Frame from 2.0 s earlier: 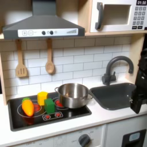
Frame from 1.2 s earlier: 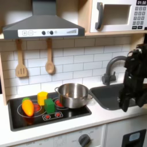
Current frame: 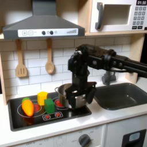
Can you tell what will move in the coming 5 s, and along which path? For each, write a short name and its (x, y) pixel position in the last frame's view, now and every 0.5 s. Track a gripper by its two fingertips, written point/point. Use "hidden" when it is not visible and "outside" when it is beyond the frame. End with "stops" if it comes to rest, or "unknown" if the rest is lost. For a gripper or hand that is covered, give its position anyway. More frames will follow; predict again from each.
gripper: (74, 106)/(87, 101) (57, 106)/(70, 101) (53, 106)/(66, 101) (56, 105)/(69, 101) (54, 104)/(67, 101) (45, 108)/(58, 104) (44, 111)/(57, 107) (46, 111)/(58, 107) (44, 111)/(56, 107) (43, 109)/(55, 106) (42, 110)/(54, 106)

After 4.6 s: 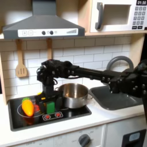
green block: (50, 106) (50, 106) (51, 106) (51, 106) (52, 106) (53, 105) (57, 99) (61, 93) (66, 85) (69, 83) (72, 85)
gripper: (43, 109)/(55, 106) (42, 110)/(55, 106) (43, 109)/(55, 106) (43, 109)/(55, 106) (45, 109)/(53, 106) (48, 108)/(54, 105) (48, 103)/(54, 100) (55, 96)/(61, 94) (61, 86)/(67, 85) (64, 82)/(70, 82) (67, 88)/(73, 87)

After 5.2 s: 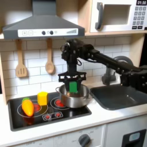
green block: (73, 87) (76, 88) (73, 92) (71, 96) stops
gripper: (69, 88)/(75, 88) (72, 88)/(78, 88) (72, 89)/(79, 88) (69, 89)/(82, 88) (66, 89)/(78, 87) (60, 91)/(72, 89) (53, 94)/(65, 91) (46, 98)/(58, 93) (41, 99)/(53, 95) (40, 97)/(52, 93) (42, 97)/(54, 93)

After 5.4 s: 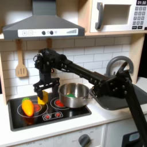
yellow block: (43, 98) (42, 97) (42, 97) (42, 97) (42, 97) (43, 97) (44, 98) (47, 93) (54, 85) (64, 82) (72, 82)
gripper: (41, 97)/(52, 93) (39, 97)/(50, 93) (36, 101)/(47, 97) (35, 102)/(46, 98) (35, 102)/(46, 99) (37, 102)/(45, 99) (39, 103)/(47, 99) (42, 95)/(50, 92) (48, 89)/(57, 86) (59, 84)/(67, 83) (67, 85)/(75, 84)

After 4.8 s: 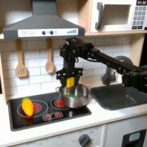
yellow block: (70, 82) (75, 82) (78, 82) (80, 95) (79, 95) (79, 95) (79, 95) (79, 95) (79, 95) (79, 96) (80, 98)
steel pot: (74, 95) (74, 95) (74, 95) (74, 95) (74, 95) (74, 95) (74, 95) (74, 96) (74, 96) (75, 96) (76, 98)
gripper: (64, 84)/(72, 83) (69, 85)/(78, 84) (71, 85)/(80, 84) (70, 86)/(82, 84) (66, 87)/(78, 85) (59, 92)/(71, 90) (59, 100)/(70, 97) (59, 100)/(70, 97) (58, 101)/(69, 98) (58, 102)/(68, 99) (63, 100)/(64, 100)

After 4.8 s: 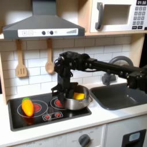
green block: hidden (74, 101) (68, 101) (65, 101) (62, 101) (59, 101) stops
yellow block: (79, 97) (83, 100) (78, 101) (75, 101) (72, 101) (69, 101) stops
steel pot: (74, 97) (79, 99) (74, 100) (71, 100) (68, 100) (64, 100) stops
gripper: (61, 101)/(66, 99) (64, 100)/(64, 100) (58, 99)/(59, 99) (52, 98)/(53, 97) (49, 99)/(49, 99) (45, 101)/(53, 98) (46, 93)/(58, 89) (47, 81)/(60, 77) (48, 71)/(60, 69) stops

